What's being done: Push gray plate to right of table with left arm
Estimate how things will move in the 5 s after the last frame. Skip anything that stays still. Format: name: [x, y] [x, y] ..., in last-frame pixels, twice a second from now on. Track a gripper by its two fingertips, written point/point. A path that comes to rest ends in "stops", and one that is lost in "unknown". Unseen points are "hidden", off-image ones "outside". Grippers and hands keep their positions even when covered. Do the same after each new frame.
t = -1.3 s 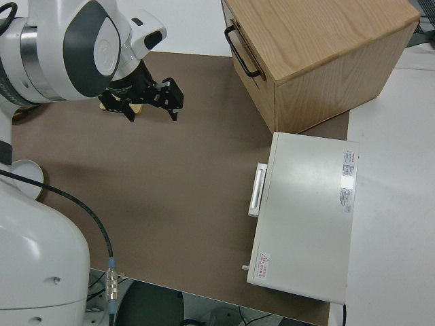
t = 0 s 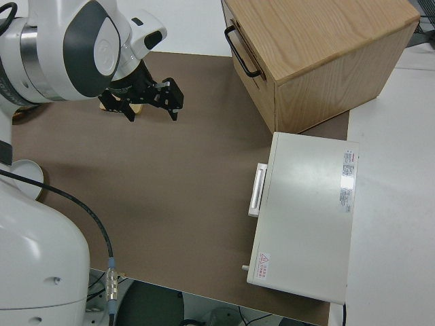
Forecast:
gray plate: [19, 185] [19, 185] [19, 185] [19, 185] [19, 185] [19, 185] [20, 182] [21, 180] [21, 180] [22, 179] [29, 179]

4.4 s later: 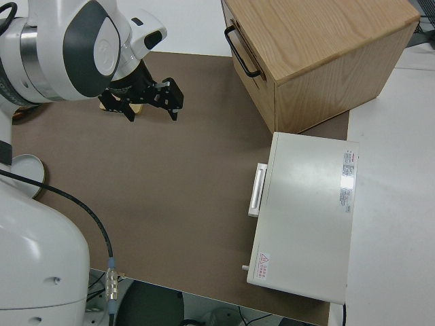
gray plate: [21, 179] [24, 178] [57, 184] [93, 190] [112, 192] [126, 193] stops
left gripper: outside [4, 183]/[3, 178] [37, 190]/[35, 184] [72, 197]/[70, 190] [91, 200]/[88, 192] [105, 202]/[103, 194] [95, 191]/[94, 183] [83, 180]/[82, 172] [72, 170]/[73, 162] outside outside

